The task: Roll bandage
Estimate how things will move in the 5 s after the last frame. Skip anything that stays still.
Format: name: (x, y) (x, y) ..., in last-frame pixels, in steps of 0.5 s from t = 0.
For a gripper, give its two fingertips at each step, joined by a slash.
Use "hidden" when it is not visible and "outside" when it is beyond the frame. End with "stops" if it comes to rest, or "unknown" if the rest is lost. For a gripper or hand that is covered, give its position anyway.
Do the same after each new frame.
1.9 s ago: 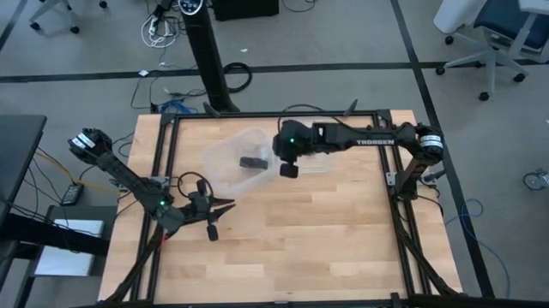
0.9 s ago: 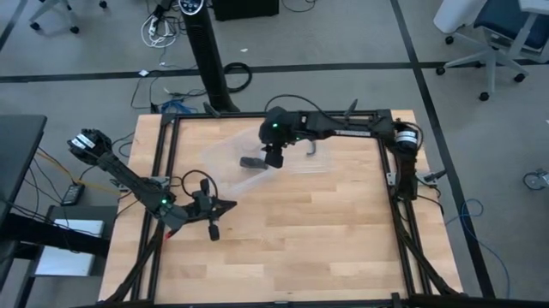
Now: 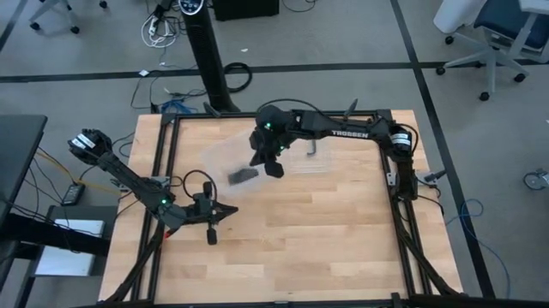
clear plastic container: (242, 163) (244, 163) (254, 160) (257, 159) stops
clear lid with black handle: (308, 146) (308, 146) (308, 146) (309, 146) (310, 146) (310, 145) (320, 143) (339, 132) (313, 127) (300, 162) (295, 180)
dark rolled bandage: (243, 175) (245, 178) (252, 175) (256, 174) (259, 173) stops
robot's left gripper: (238, 209)/(238, 210) (238, 210)/(238, 211) (238, 210)/(238, 211) (238, 210)/(238, 212) (237, 207)/(237, 208) (238, 212)/(238, 213) (238, 214)/(238, 215) (238, 211)/(238, 213) (236, 201)/(236, 203) (239, 185)/(239, 189) (249, 168)/(249, 180)
robot's right gripper: (252, 165)/(251, 165) (253, 171)/(253, 171) (250, 160)/(252, 153) (279, 151)/(280, 147) (313, 147)/(315, 143) (322, 175)/(323, 167) (317, 171)/(317, 170) (330, 164)/(330, 164) (327, 164)/(327, 164) (334, 203)/(334, 203) (330, 239)/(330, 239)

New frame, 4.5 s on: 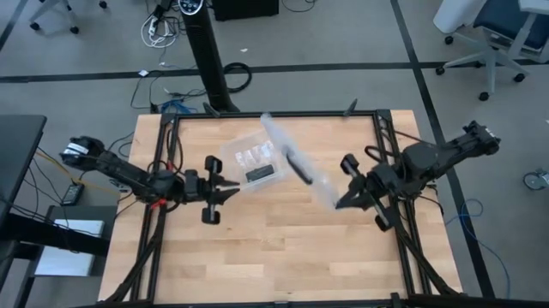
clear lid with black handle: (300, 162) (295, 180) (289, 198) (283, 206) (276, 177) (270, 148) (265, 139) (262, 142) (262, 148) stops
robot's left gripper: (239, 185)/(239, 189) (249, 168)/(249, 180) (256, 177)/(254, 189) (259, 186)/(258, 190) (261, 188)/(260, 191) (253, 168)/(253, 170) (235, 158)/(235, 159) (233, 160)/(234, 160) (235, 167)/(235, 167) stops
robot's right gripper: (334, 203)/(334, 203) (330, 239)/(330, 239) (325, 253)/(325, 253) (327, 244)/(326, 243) (352, 204)/(348, 195) (348, 166)/(349, 157) (311, 178)/(312, 173) (306, 165)/(308, 159) (307, 148)/(309, 142) (299, 145)/(299, 142) (307, 143)/(308, 140)

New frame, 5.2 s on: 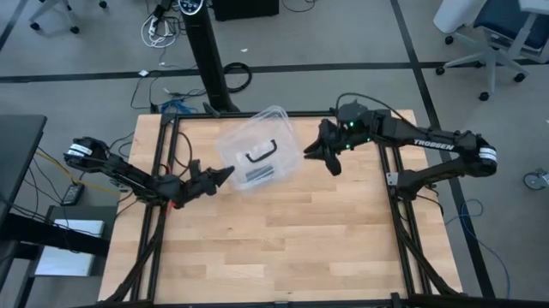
clear plastic container: (260, 158) (260, 158) (260, 158) (260, 158) (260, 158) (259, 159) (257, 163) (255, 167) (254, 171) stops
clear lid with black handle: (259, 146) (261, 147) (263, 148) (266, 150) (266, 151) (263, 150) (261, 157) (260, 162) (258, 168) stops
dark rolled bandage: (260, 173) (260, 173) (260, 173) (260, 173) (260, 173) (259, 174) (256, 178) (254, 182) (252, 187) stops
robot's left gripper: (234, 167)/(234, 168) (238, 168)/(238, 169) (239, 169)/(239, 170) (242, 178)/(241, 182) (233, 176)/(236, 188) (218, 169)/(225, 180) (219, 170)/(226, 180) (220, 171)/(227, 181) (219, 171)/(227, 181) (226, 179)/(232, 190) (222, 177)/(230, 188)
robot's right gripper: (304, 155)/(304, 151) (295, 172)/(294, 165) (284, 169)/(283, 166) (287, 166)/(287, 164) (288, 170)/(288, 168) (285, 161)/(285, 159) (282, 173)/(281, 168) (281, 181)/(280, 175) (280, 188)/(279, 181) (279, 192)/(277, 185) (293, 163)/(294, 156)

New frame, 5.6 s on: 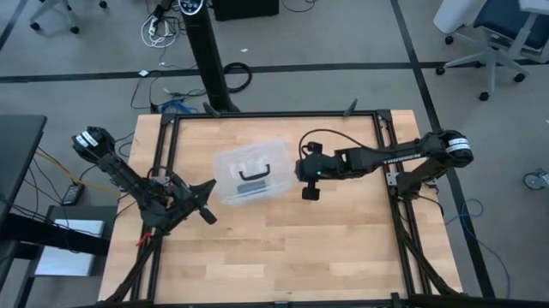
clear plastic container: (253, 173) (253, 173) (253, 173) (254, 174) (260, 176) (268, 179) (274, 181) stops
clear lid with black handle: (253, 170) (253, 171) (252, 172) (253, 172) (261, 175) (268, 178) (274, 181) stops
dark rolled bandage: (252, 187) (253, 188) (254, 188) (254, 188) (260, 191) (266, 194) (271, 196) stops
robot's left gripper: (215, 181)/(216, 182) (219, 179)/(219, 179) (228, 178)/(228, 178) (229, 170)/(229, 170) (237, 167)/(237, 167) (247, 170)/(247, 170) (255, 172)/(255, 172) (230, 173)/(230, 173) (225, 177)/(225, 177) (220, 173)/(220, 173) (222, 174)/(222, 174)
robot's right gripper: (296, 170)/(296, 170) (291, 174)/(291, 174) (282, 165)/(282, 165) (281, 154)/(281, 154) (287, 160)/(287, 160) (309, 160)/(309, 160) (323, 166)/(323, 166) (331, 164)/(331, 164) (339, 165)/(339, 165) stops

